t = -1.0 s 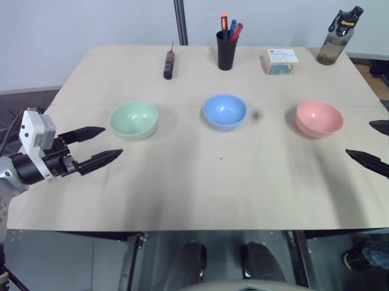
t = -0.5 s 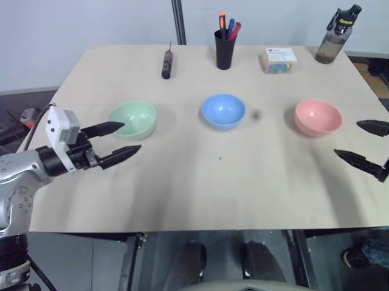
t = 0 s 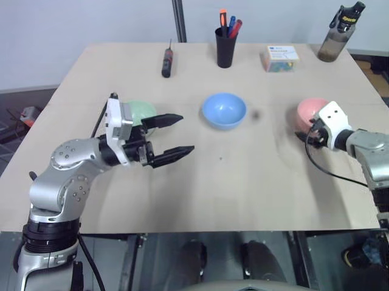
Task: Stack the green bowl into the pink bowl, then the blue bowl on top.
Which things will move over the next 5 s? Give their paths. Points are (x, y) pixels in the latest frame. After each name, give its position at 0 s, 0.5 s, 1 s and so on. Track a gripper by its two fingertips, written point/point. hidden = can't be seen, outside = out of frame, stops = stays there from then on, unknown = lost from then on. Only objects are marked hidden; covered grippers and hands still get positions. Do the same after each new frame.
green bowl: (133, 119) (133, 119) (133, 119) (133, 119) (131, 119) (165, 105) (226, 147) (216, 145) stops
pink bowl: (320, 117) (317, 113) (227, 147) (224, 147) (224, 147) (224, 147) (226, 152) (216, 149) stops
blue bowl: (224, 112) (224, 112) (224, 112) (224, 112) (224, 112) (224, 112) (224, 112) (214, 109) (216, 109) (219, 104) (219, 102)
left gripper: (184, 118)/(194, 147) (179, 117)/(193, 145) (165, 104)/(184, 127) (122, 115)/(161, 138) (128, 124)/(148, 136) (168, 121)/(177, 127) (222, 138)/(220, 157) (174, 115)/(187, 141) (148, 127)/(169, 149) (149, 124)/(171, 145) (156, 124)/(177, 144)
right gripper: (310, 120)/(295, 133) (301, 122)/(294, 126) (219, 160)/(215, 167) (228, 132)/(217, 159) (234, 119)/(221, 150) (255, 118)/(240, 147) (278, 122)/(259, 148) (257, 105)/(252, 133) (224, 109)/(231, 128) (235, 111)/(235, 116) (235, 108)/(236, 120)

